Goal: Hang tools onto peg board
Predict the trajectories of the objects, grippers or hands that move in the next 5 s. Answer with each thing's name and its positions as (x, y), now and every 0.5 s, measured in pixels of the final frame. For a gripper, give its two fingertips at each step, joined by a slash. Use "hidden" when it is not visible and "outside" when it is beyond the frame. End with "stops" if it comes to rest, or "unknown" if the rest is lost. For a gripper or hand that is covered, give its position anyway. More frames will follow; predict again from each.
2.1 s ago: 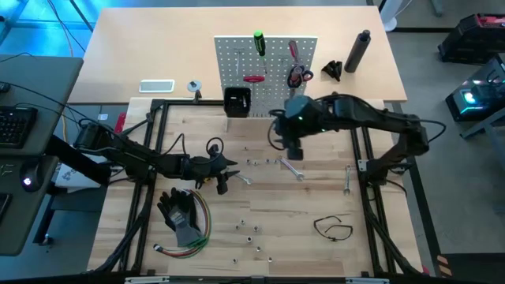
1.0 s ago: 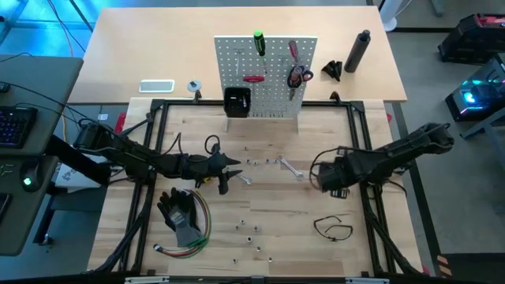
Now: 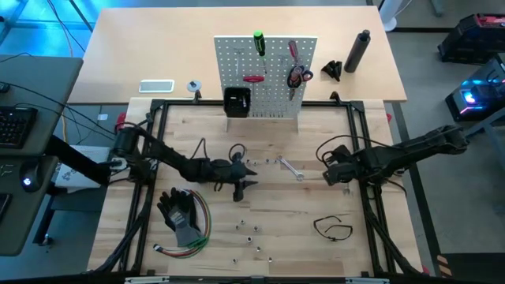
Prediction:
robot's left gripper: (257, 175)/(258, 182) (260, 172)/(260, 179) (261, 171)/(261, 178) (261, 171)/(261, 178) (261, 169)/(262, 176) (263, 166)/(264, 173) (265, 164)/(266, 172) stops
robot's right gripper: (332, 169)/(338, 165) (326, 176)/(332, 173) (329, 180)/(336, 178) (333, 186)/(340, 185) (340, 193)/(347, 191) (336, 194)/(343, 191) (317, 201)/(322, 198) (327, 195)/(332, 189) (334, 202)/(338, 195) (334, 187)/(336, 180) (344, 184)/(345, 177)

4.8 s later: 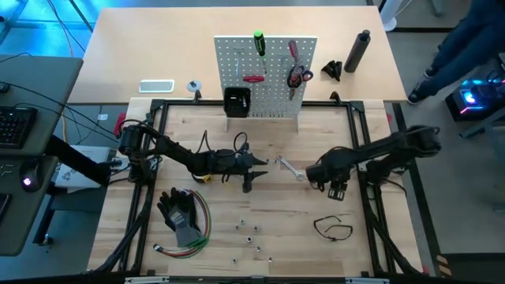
silver combination wrench: (345, 177) (345, 177) (343, 177) (340, 180) (340, 180) (339, 180) (337, 181) (334, 181) stops
robot's right gripper: (341, 185)/(343, 178) (341, 183)/(341, 176) (333, 185)/(333, 178) (307, 183)/(307, 175) (326, 181)/(326, 174) (342, 186)/(342, 179) (323, 184)/(324, 177) (305, 185)/(305, 178) (300, 180)/(301, 174) (319, 181)/(321, 175) (318, 182)/(319, 175)

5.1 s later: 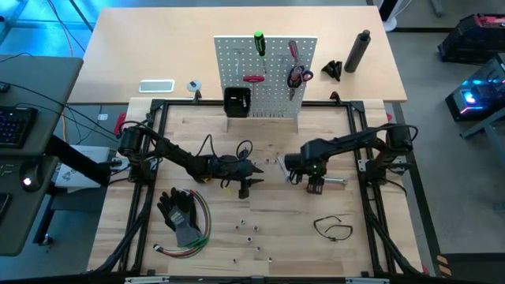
silver combination wrench: (331, 181) (331, 181) (331, 181) (331, 181) (330, 183) hidden (282, 185) stops
large silver wrench: (284, 168) (284, 168) (284, 168) (284, 168) (284, 168) (273, 164) stops
robot's right gripper: (319, 182)/(320, 175) (324, 181)/(325, 174) (324, 183)/(325, 176) (324, 184)/(325, 180) (320, 183)/(321, 181) (282, 181)/(282, 180) (280, 183)/(280, 181) (285, 177)/(285, 175) (304, 170)/(304, 168) (310, 180)/(310, 178) (307, 189)/(307, 187)

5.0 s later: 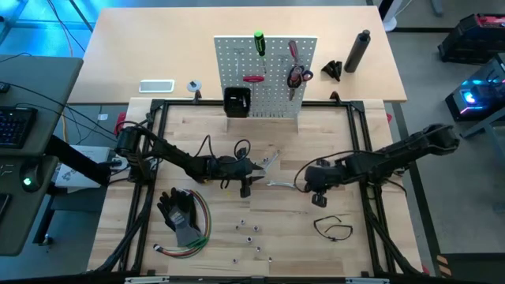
silver combination wrench: (282, 185) (282, 185) (282, 185) (282, 185) (281, 185) (280, 185) (279, 185) (279, 185) (278, 187) (273, 181) (264, 171)
robot's left gripper: (263, 169)/(264, 176) (258, 173)/(257, 180) (258, 172)/(257, 180) (261, 171)/(260, 178) (261, 171)/(260, 178) (261, 171)/(260, 179) (262, 173)/(262, 180) (270, 181)/(269, 188) (270, 184)/(270, 188) (270, 184)/(269, 185) (260, 170)/(260, 171)
robot's right gripper: (307, 189)/(307, 187) (300, 188)/(300, 187) (295, 190)/(295, 189) (294, 187)/(294, 185) (294, 184)/(294, 183) (294, 186)/(294, 184) (293, 187)/(293, 185) (292, 187)/(292, 186) (292, 188)/(292, 186) (291, 188)/(291, 187) (297, 174)/(297, 172)

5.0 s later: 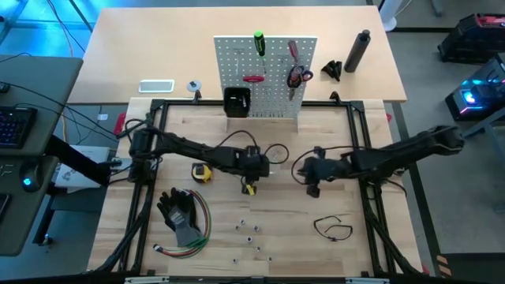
silver combination wrench: (264, 171) (255, 143) (245, 115) (235, 94) (235, 95) (246, 108) (247, 110) (240, 101) (234, 92) (231, 88) (229, 82)
robot's left gripper: (260, 170)/(260, 171) (257, 143)/(258, 144) (243, 114)/(244, 116) (227, 98)/(229, 99) (227, 99)/(229, 101) (239, 112)/(240, 114) (241, 115)/(242, 116) (234, 107)/(235, 108) (222, 94)/(223, 96) (221, 92)/(222, 94) (221, 88)/(222, 90)
robot's right gripper: (297, 174)/(297, 172) (299, 169)/(300, 167) (299, 167)/(299, 165) (299, 167)/(299, 165) (299, 167)/(299, 165) (300, 162)/(301, 160) (301, 159)/(302, 157) (301, 162)/(302, 160) stops

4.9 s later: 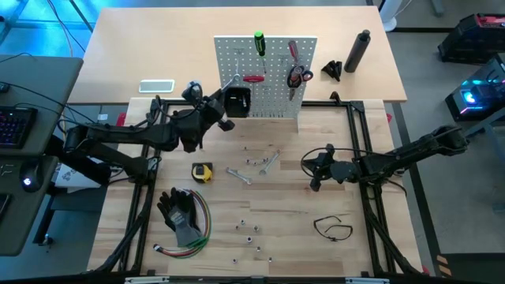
silver combination wrench: (230, 84) (228, 77) (228, 71) (232, 69) (229, 69) (241, 71) (240, 72) (242, 72) (242, 72) (236, 73) (235, 73)
robot's left gripper: (221, 89)/(223, 91) (220, 83)/(222, 84) (221, 76)/(223, 77) (225, 71)/(227, 72) (220, 69)/(225, 73) (222, 76)/(230, 85) (231, 105)/(237, 116) (235, 149)/(236, 161) (224, 160)/(224, 171) (226, 168)/(226, 170) (230, 171)/(230, 171)
robot's right gripper: (301, 163)/(302, 162) (301, 161)/(302, 160) (301, 161)/(302, 160) (301, 160)/(302, 159) (300, 160)/(301, 158) (300, 160)/(301, 159) (298, 165)/(300, 161) (288, 174)/(289, 167) (268, 182)/(269, 175) (248, 183)/(249, 176) (247, 179)/(247, 173)

